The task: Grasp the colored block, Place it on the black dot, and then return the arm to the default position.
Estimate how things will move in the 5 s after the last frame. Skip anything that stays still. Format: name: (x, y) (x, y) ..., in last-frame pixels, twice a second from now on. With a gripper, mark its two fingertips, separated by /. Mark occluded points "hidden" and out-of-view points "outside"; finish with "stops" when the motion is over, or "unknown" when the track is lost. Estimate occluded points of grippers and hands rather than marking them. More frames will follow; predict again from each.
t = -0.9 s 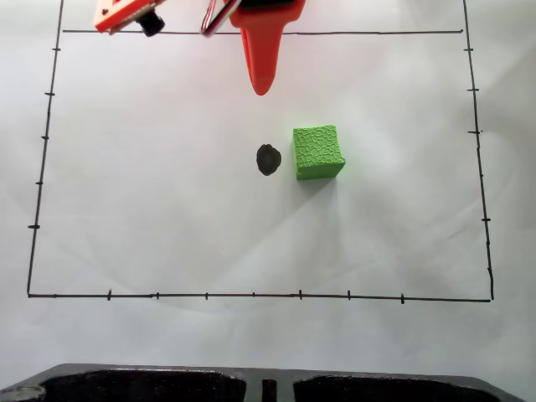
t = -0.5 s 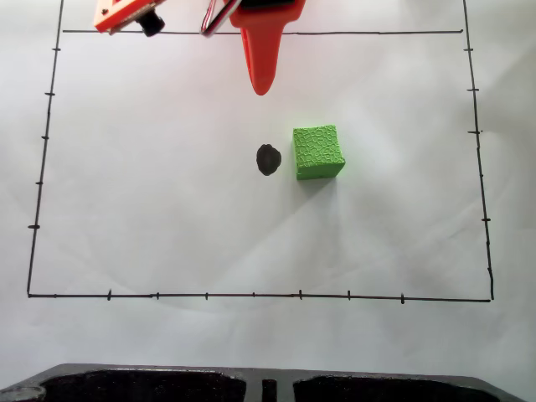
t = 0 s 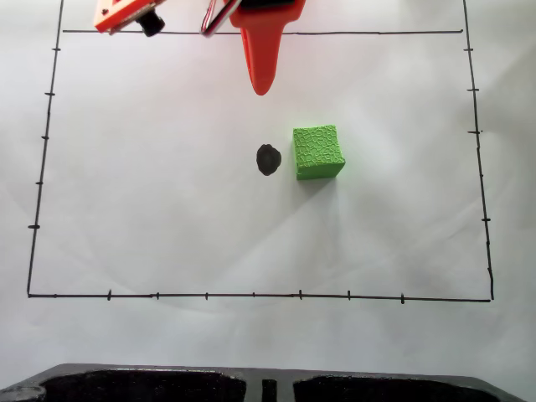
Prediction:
orange robot gripper: (261, 93)/(261, 88) (264, 85)/(264, 80) (269, 82)/(269, 77) (288, 104)/(288, 97) (288, 157)/(290, 98) (293, 174)/(295, 107) (308, 190)/(306, 120) (322, 205)/(317, 132) (322, 204)/(316, 137) (322, 195)/(316, 139) (320, 175)/(315, 136)

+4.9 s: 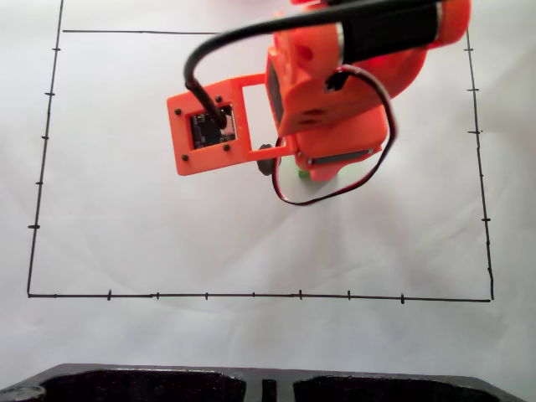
green textured block: (321, 152) (307, 135) (263, 146) (266, 151) (268, 156) stops
orange robot gripper: (322, 178)/(317, 140) (308, 161)/(303, 121) (259, 172)/(259, 132) (264, 191)/(263, 137) (268, 203)/(264, 131) (266, 173)/(255, 76) (232, 48)/(232, 7) (235, 73)/(234, 39) (232, 107)/(230, 88) (229, 103)/(228, 92) (227, 100)/(227, 95)

